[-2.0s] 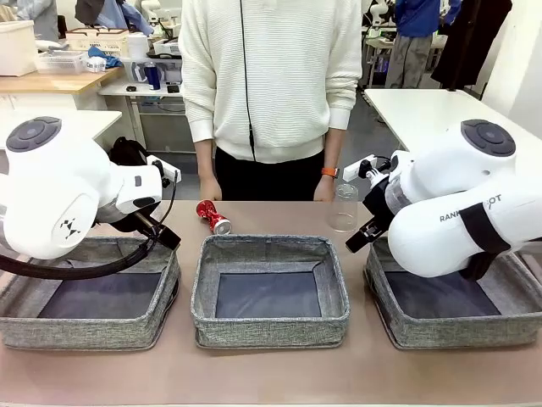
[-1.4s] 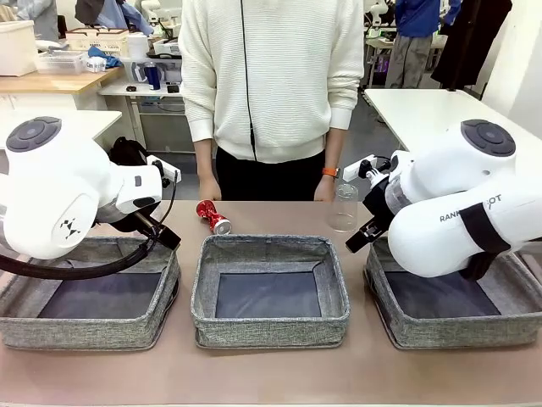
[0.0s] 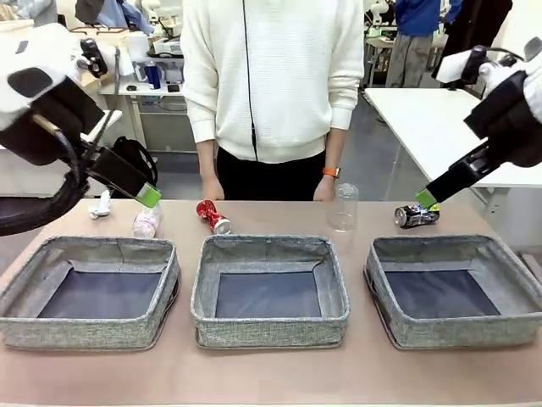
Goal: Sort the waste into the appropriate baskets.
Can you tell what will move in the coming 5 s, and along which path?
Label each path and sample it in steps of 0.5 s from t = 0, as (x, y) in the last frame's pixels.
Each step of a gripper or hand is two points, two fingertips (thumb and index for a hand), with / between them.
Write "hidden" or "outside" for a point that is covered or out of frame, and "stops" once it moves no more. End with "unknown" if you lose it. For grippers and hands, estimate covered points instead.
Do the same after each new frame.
hand on the right: (315, 207)/(321, 215) (315, 207)/(321, 215) (315, 207)/(321, 215) (312, 195)/(323, 207) (307, 175)/(327, 192) (302, 155)/(330, 177) (304, 155)/(335, 176) stops
robot's left gripper: (152, 199)/(119, 183) outside/(2, 182) outside outside outside stops
robot's right gripper: (454, 180)/(420, 200) (536, 210)/outside outside outside outside outside outside outside (463, 170)/(471, 185) (465, 175)/(474, 191) (436, 144)/(447, 177)

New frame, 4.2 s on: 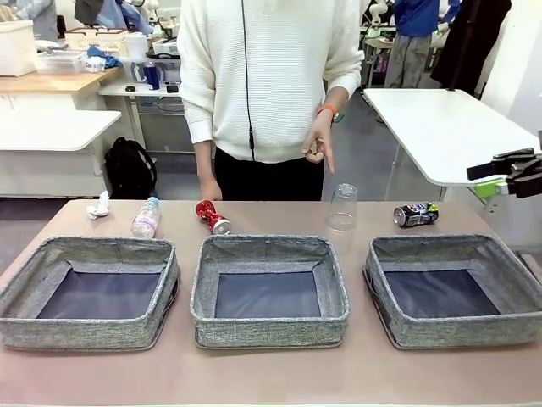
robot's right gripper: (466, 176)/(474, 190) (451, 159)/(462, 183) (433, 121)/(445, 155) (401, 156)/(407, 182) (361, 179)/(363, 202) (357, 191)/(361, 212) (348, 200)/(351, 219) (339, 203)/(340, 220) (337, 204)/(337, 215) (336, 207)/(335, 211) (336, 208)/(336, 208)

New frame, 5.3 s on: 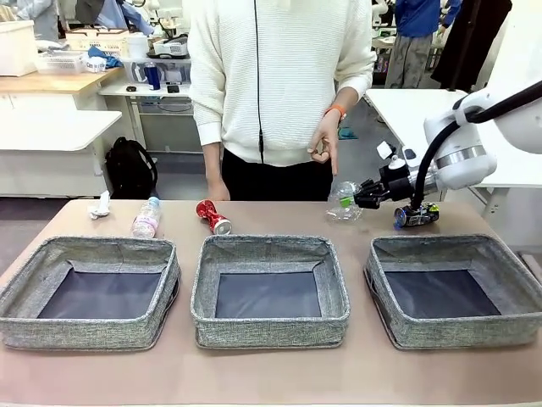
clear plastic cup: (345, 202) (415, 170) (438, 173) (432, 167) (423, 153) (417, 149) (415, 149) (390, 137) (352, 119) (347, 119) (346, 120)
hand on the left: (229, 208)/(222, 216) (241, 209)/(235, 218) (236, 209)/(230, 217) (221, 211)/(214, 219) (214, 212)/(208, 220) (220, 211)/(213, 220) (226, 211)/(220, 219) (230, 210)/(224, 219) (229, 211)/(222, 219) stops
hand on the right: (309, 152)/(335, 175) (314, 168)/(317, 175) (329, 209)/(335, 217) (315, 210)/(321, 219) (312, 209)/(318, 218) (315, 209)/(321, 218) stops
robot's right gripper: (340, 204)/(340, 204) (406, 171)/(406, 172) (431, 177)/(431, 178) (429, 172)/(429, 172) (415, 157)/(415, 157) (409, 152)/(409, 152) (409, 152)/(409, 152) (392, 143)/(392, 143) (344, 126)/(344, 126) (344, 126)/(344, 126) (336, 128)/(336, 128)

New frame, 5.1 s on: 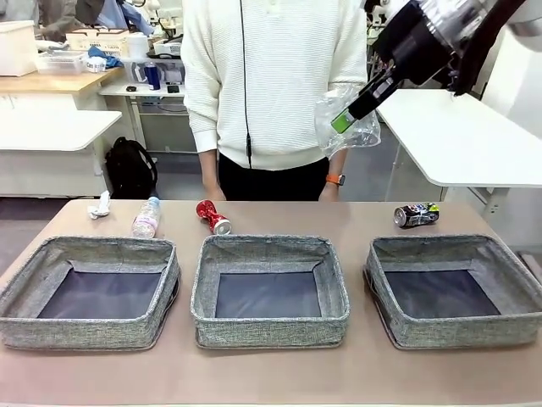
clear plastic cup: (346, 120) (328, 142) (311, 158) (290, 120) (303, 85) (303, 79) (302, 75) (302, 75) (302, 75) (302, 75) (292, 81)
hand on the left: (225, 212)/(218, 220) (226, 212)/(219, 220) (227, 212)/(220, 220) (228, 212)/(221, 220) (229, 212)/(222, 220) (228, 212)/(221, 220) (228, 212)/(222, 220) (220, 205)/(211, 215) (196, 188)/(182, 201) (173, 177)/(152, 192) (161, 176)/(132, 193)
robot's right gripper: (336, 127)/(336, 127) (321, 148)/(321, 148) (301, 168)/(301, 168) (290, 114)/(289, 114) (301, 70)/(300, 70) stops

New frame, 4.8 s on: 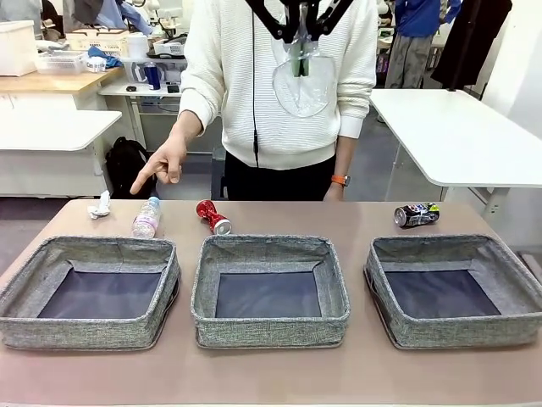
clear plastic cup: (302, 75) (277, 90) (177, 154) (79, 219) (68, 234) (84, 244) (101, 247) (98, 284) (91, 306) stops
hand on the left: (161, 176)/(132, 192) (161, 177)/(132, 194) (160, 179)/(131, 196) (160, 181)/(131, 198) (158, 181)/(129, 199) (156, 183)/(126, 200) (161, 185)/(133, 202) (164, 187)/(137, 203) (175, 184)/(155, 198) (221, 184)/(227, 189) (243, 198)/(235, 203)
hand on the right: (324, 210)/(329, 219) (324, 210)/(329, 219) (324, 210)/(329, 219) (323, 210)/(329, 219) (323, 210)/(329, 219) (324, 211)/(330, 220) (325, 212)/(331, 220) (327, 212)/(332, 221) (322, 213)/(328, 221) (311, 211)/(317, 220) (306, 209)/(312, 218)
robot's right gripper: (300, 73)/(299, 73) (298, 74)/(297, 74) (123, 171)/(122, 171) (77, 211)/(77, 211) (58, 234)/(57, 235) (79, 247)/(78, 247) (105, 242)/(92, 257) (105, 240)/(91, 257) (111, 226)/(83, 258) (155, 186)/(117, 215) (290, 207)/(244, 211)

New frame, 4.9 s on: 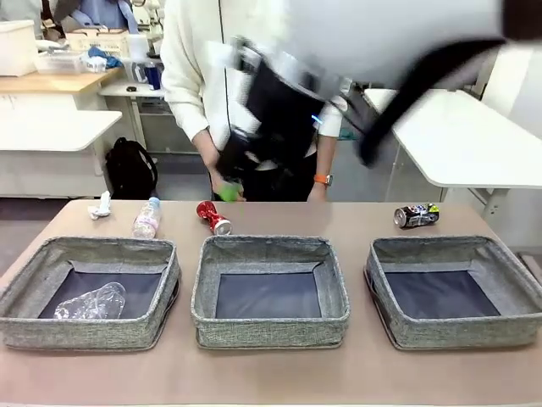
hand on the left: (244, 199)/(236, 203) (237, 194)/(232, 199) (246, 193)/(241, 198) (255, 192)/(250, 197) (265, 190)/(259, 196) (269, 189)/(264, 195) (267, 188)/(262, 194) (252, 179)/(245, 185) (202, 171)/(185, 181) (144, 170)/(113, 185) (144, 170)/(113, 185)
hand on the right: (307, 209)/(313, 218) (305, 209)/(311, 217) (311, 209)/(317, 218) (316, 210)/(322, 218) (323, 211)/(329, 219) stops
robot's right gripper: (270, 190)/(224, 198) (278, 204)/(233, 204) (333, 180)/(326, 140) (438, 182)/(449, 138) (502, 231)/(522, 187) (496, 229)/(515, 185) stops

